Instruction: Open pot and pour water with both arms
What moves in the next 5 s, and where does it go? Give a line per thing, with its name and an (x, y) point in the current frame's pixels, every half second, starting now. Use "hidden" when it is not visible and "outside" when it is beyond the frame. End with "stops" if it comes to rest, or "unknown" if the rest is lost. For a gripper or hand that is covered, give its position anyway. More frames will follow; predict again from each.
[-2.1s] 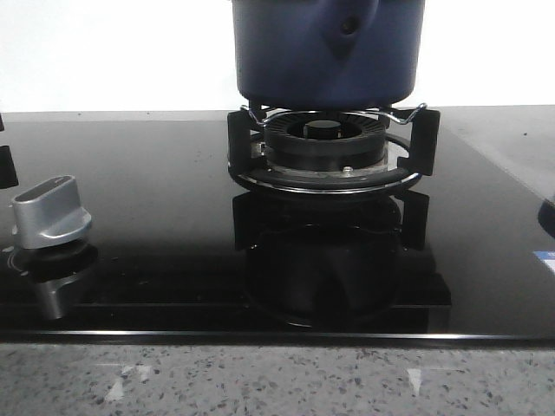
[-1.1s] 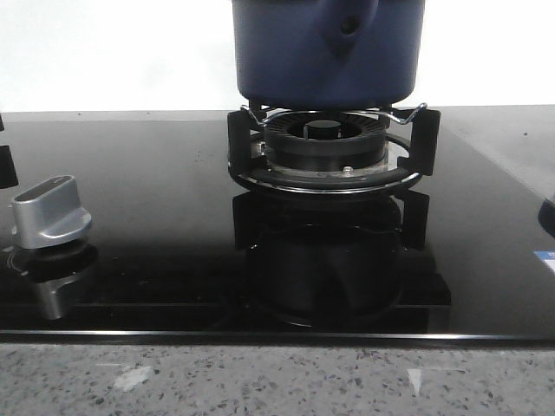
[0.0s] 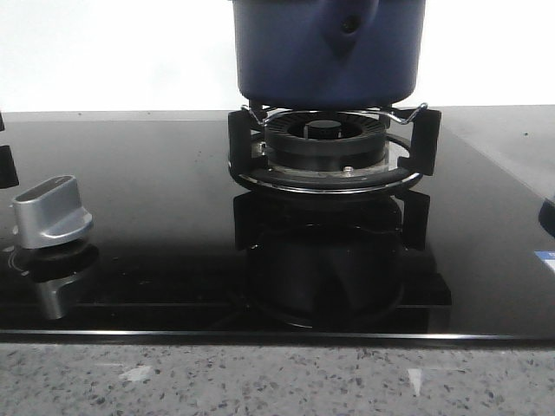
light blue cup: hidden hidden hidden hidden hidden hidden (553, 78) (550, 19) hidden hidden hidden

